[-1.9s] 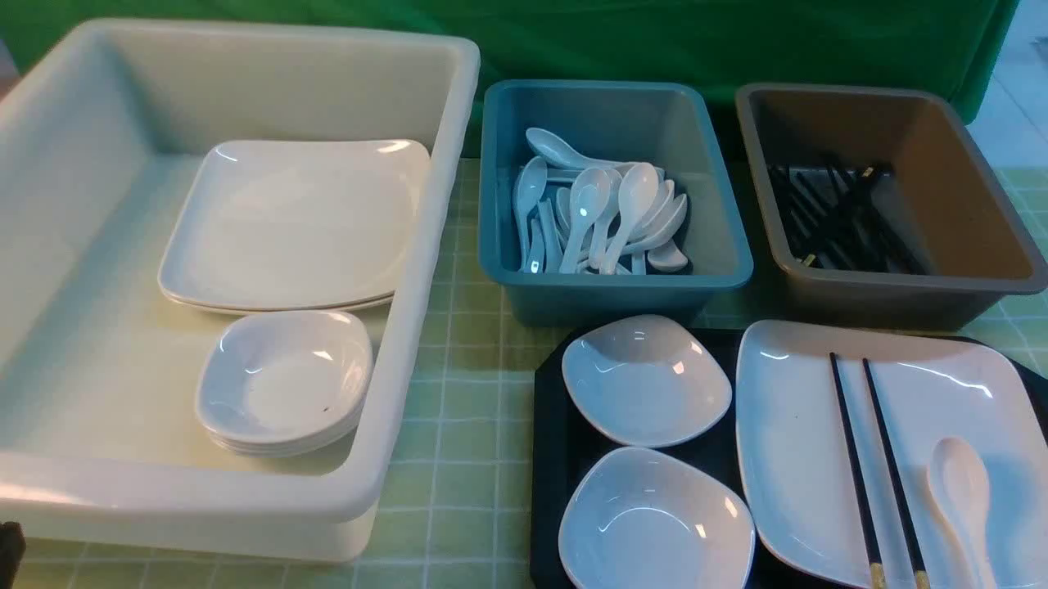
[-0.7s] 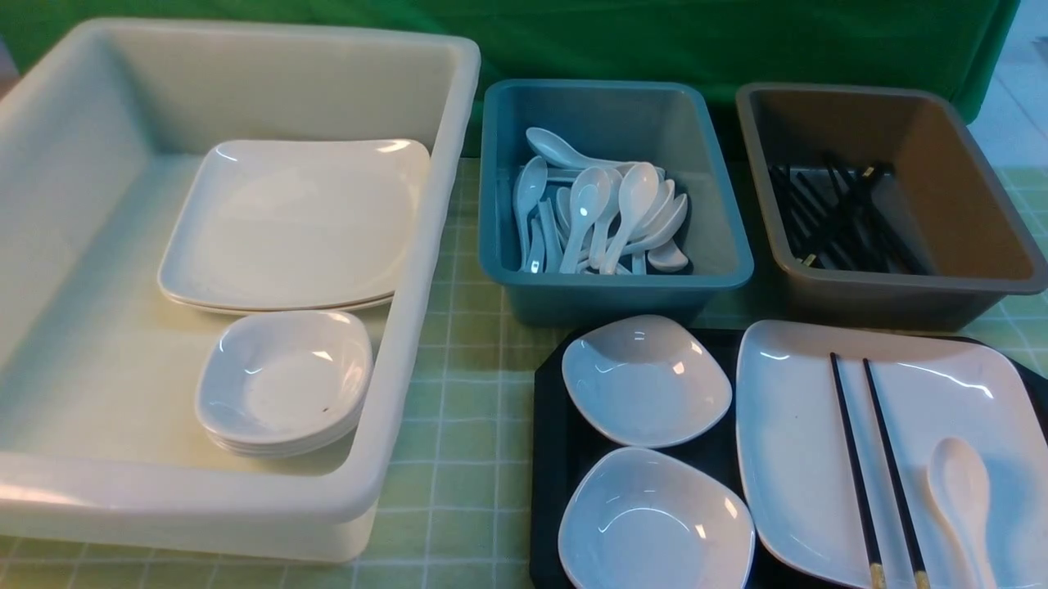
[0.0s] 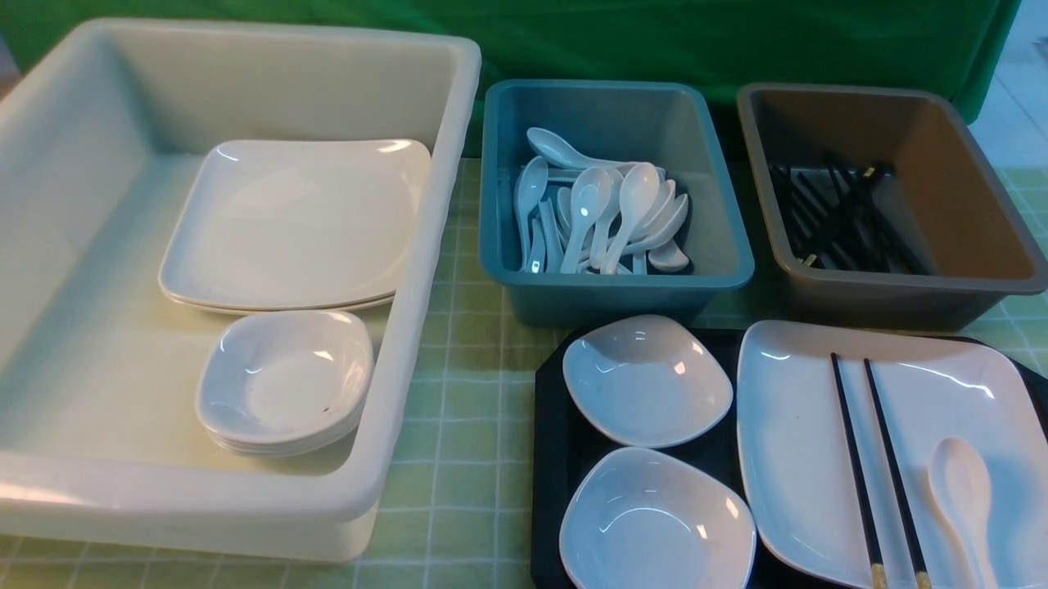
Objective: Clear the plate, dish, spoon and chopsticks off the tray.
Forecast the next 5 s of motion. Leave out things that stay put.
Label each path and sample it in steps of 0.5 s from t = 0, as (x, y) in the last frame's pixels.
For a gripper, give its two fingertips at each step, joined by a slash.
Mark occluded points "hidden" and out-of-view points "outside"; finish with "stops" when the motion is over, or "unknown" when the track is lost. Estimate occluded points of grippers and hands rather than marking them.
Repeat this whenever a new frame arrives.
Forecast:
white soup spoon: (964, 510) (964, 510) (964, 510) (964, 510) (968, 499) (896, 339) (783, 111) hidden (612, 208) stops
black chopstick with gold end: (856, 473) (856, 473) (856, 473) (856, 473) (856, 473) (856, 473) (856, 473) (856, 473) (856, 473) (868, 474) (946, 200)
black chopstick with gold end: (896, 476) (896, 476) (896, 476) (896, 476) (896, 476) (896, 476) (896, 476) (896, 476) (896, 476) (886, 486) (958, 213)
robot's left gripper: outside (144, 438)/(146, 438) (198, 457)/(198, 457) (465, 423)/(465, 423) (757, 404)/(757, 404) (701, 277)/(701, 277) (521, 188)/(521, 188) (659, 256)/(659, 256) (796, 447)/(796, 447) (778, 455)/(778, 455) (767, 108)/(767, 108)
robot's right gripper: outside (1007, 436)/(1009, 435) (1025, 491)/(1033, 491) (966, 557)/(1022, 560) (956, 578)/(995, 581) (948, 420)/(967, 422) (645, 131)/(664, 135) (812, 232)/(828, 230) (837, 496)/(917, 485) (860, 512)/(873, 510) (909, 216)/(923, 216)

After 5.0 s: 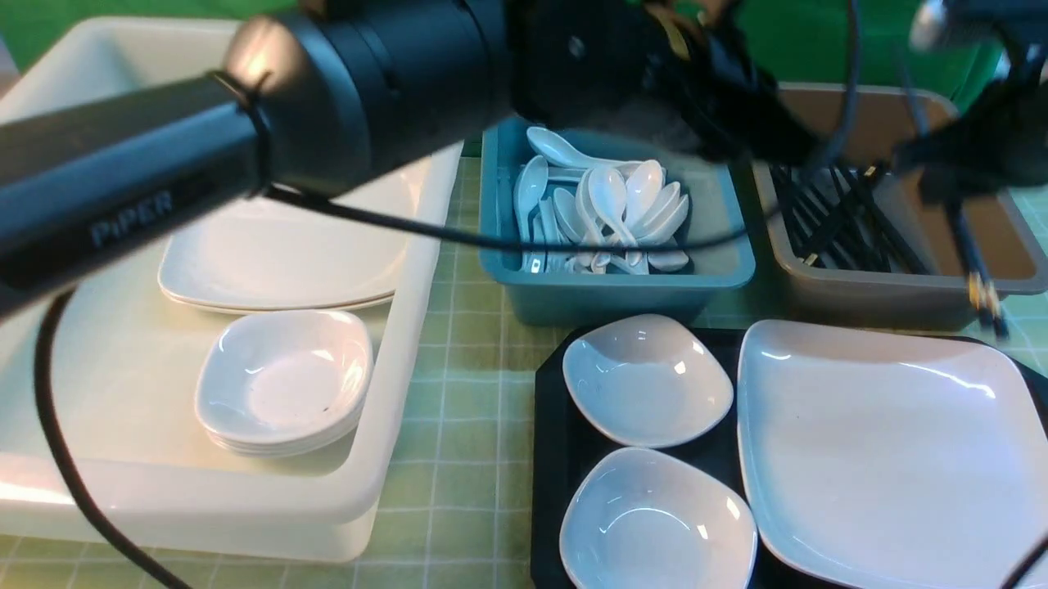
black chopstick with gold end: (946, 200) (860, 211) (848, 213) stops
black chopstick with gold end: (958, 213) (883, 216) (873, 216) stops
small white dish: (657, 527) (657, 527) (657, 527) (657, 527) (567, 418) (478, 309) (388, 200) (252, 345) (287, 370) stops
robot's left gripper: (767, 108)/(767, 108) (752, 160)/(753, 160) (633, 362)/(633, 363) (599, 421)/(625, 444) (599, 461)/(639, 496) (628, 424)/(631, 425) (302, 157)/(305, 157) (171, 314)/(176, 314) (102, 184)/(164, 189) (641, 326)/(646, 332) (649, 389)/(684, 453)
robot's right gripper: (909, 216)/(923, 216) (842, 149)/(872, 151) (933, 207)/(935, 207) (979, 479)/(979, 478) (991, 487)/(991, 487) (993, 430)/(993, 430) (641, 179)/(641, 179) (389, 264)/(389, 263) (754, 114)/(754, 113) outside outside

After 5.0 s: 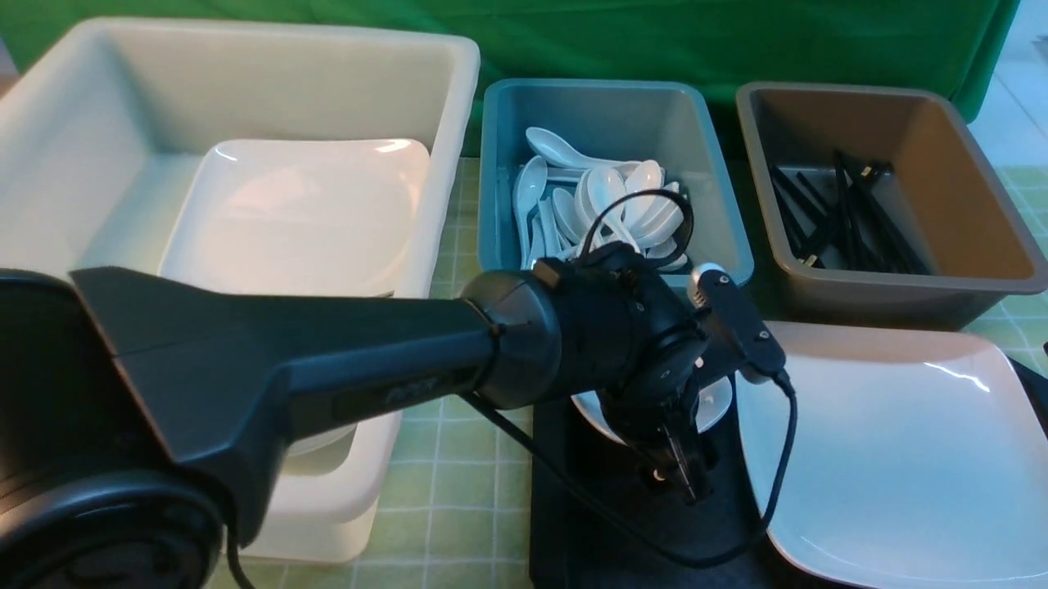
small white dish: (649, 384) (603, 370) (314, 101) (262, 349) (273, 362) (273, 362) hidden hidden (273, 362) stops
large white square plate: (902, 458) (889, 453) (889, 453) (889, 453) (889, 453) (889, 453) (889, 453) (870, 447) (823, 432) (703, 249) (397, 81)
robot's left gripper: (649, 389)/(684, 453) (663, 379)/(666, 383) (353, 53)/(357, 55) (300, 299)/(305, 300) (316, 185)/(389, 196) (729, 281)/(733, 282) (709, 347)/(771, 364) (743, 355)/(757, 359) (742, 291)/(746, 293) (648, 19)/(651, 20) outside
robot's right gripper: outside (1027, 350)/(1028, 350) (730, 105)/(731, 104) (497, 246)/(498, 245) (655, 145)/(656, 144) outside outside outside outside outside outside

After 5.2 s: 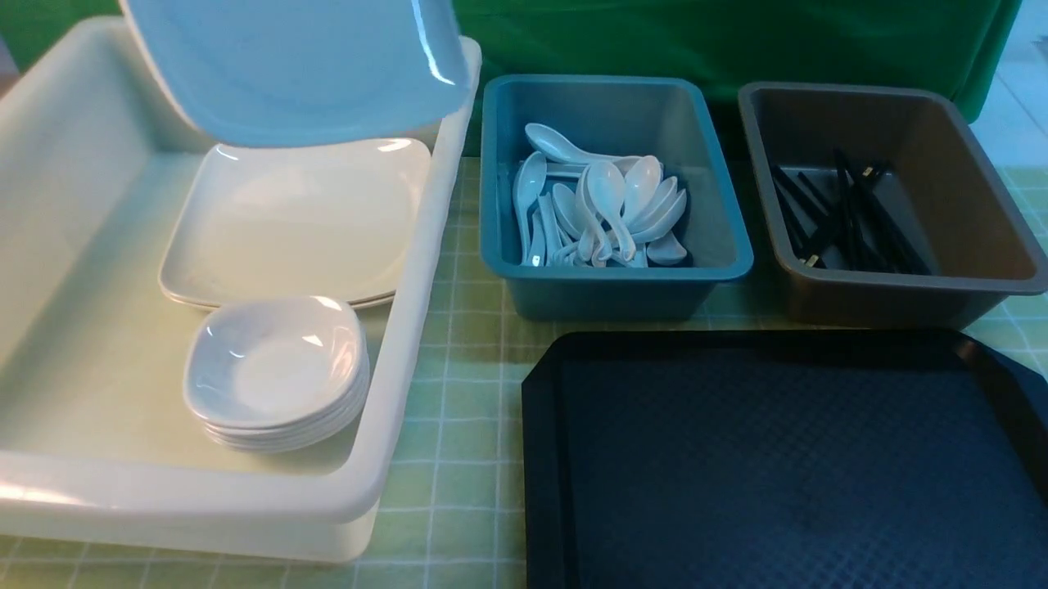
large white square plate: (295, 25) (260, 115) (278, 165) (288, 186) (292, 198) (293, 206) (294, 215) stops
robot's left gripper: outside (53, 61)/(56, 59) (125, 127)/(127, 124) (145, 177)/(152, 172) (156, 250)/(216, 221) (102, 162)/(108, 162) (188, 86)/(188, 86) (32, 240)/(32, 240) (26, 376)/(26, 376) (25, 375)/(26, 375) outside
robot's right gripper: outside outside (514, 10)/(515, 10) (515, 17)/(516, 17) (521, 38)/(522, 38) (547, 60)/(548, 59) outside outside outside outside outside

